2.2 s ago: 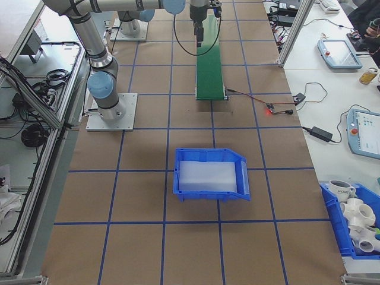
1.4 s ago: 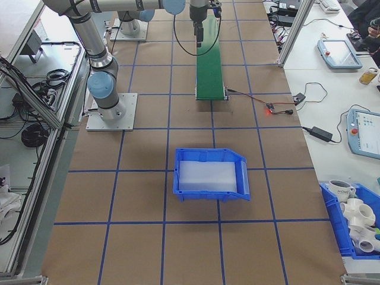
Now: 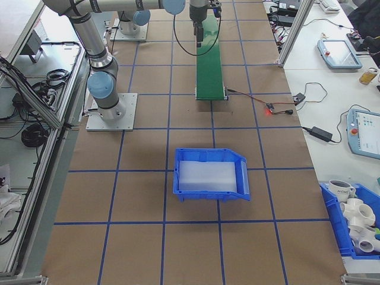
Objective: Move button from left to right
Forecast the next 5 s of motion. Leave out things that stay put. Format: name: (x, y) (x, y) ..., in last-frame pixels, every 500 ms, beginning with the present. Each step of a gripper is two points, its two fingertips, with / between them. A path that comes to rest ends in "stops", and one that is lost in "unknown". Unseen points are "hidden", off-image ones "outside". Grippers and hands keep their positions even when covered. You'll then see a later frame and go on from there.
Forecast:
robot's left gripper: outside outside outside (208, 7)/(211, 7) (207, 16)/(210, 16) (206, 16)/(211, 17) (205, 17)/(211, 17) (202, 15)/(214, 15) (203, 8)/(214, 11) outside outside
robot's right gripper: (197, 36)/(199, 47) (197, 36)/(199, 47) (197, 36)/(199, 47) (197, 36)/(199, 47) (197, 36)/(199, 47) (197, 36)/(199, 47) (197, 36)/(199, 47) (197, 36)/(199, 47) (198, 40)/(201, 52) (200, 51)/(203, 63) (204, 66)/(207, 77)

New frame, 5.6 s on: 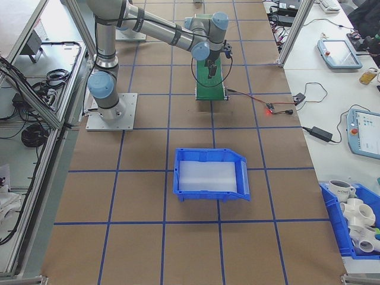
green push button: hidden hidden hidden hidden hidden hidden (212, 75) (215, 78) (218, 96) (221, 121) (219, 140)
robot's right gripper: (207, 67)/(210, 78) (211, 63)/(213, 76) (212, 58)/(212, 74) (214, 62)/(212, 77) (213, 59)/(212, 73) (211, 61)/(210, 74) (211, 76)/(211, 76) (212, 81)/(212, 81) (226, 90)/(226, 90) (224, 123)/(224, 123) (215, 156)/(215, 156)

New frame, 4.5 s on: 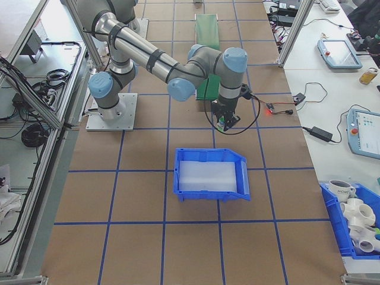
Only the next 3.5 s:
green push button: (221, 123) (219, 141) (217, 160) (215, 173) stops
robot's right gripper: (223, 126)/(223, 126) (215, 158)/(215, 158) (212, 172)/(219, 174) (206, 172)/(225, 175) (204, 163)/(224, 166) (197, 121)/(214, 132) (201, 77)/(213, 89) (197, 45)/(203, 57)

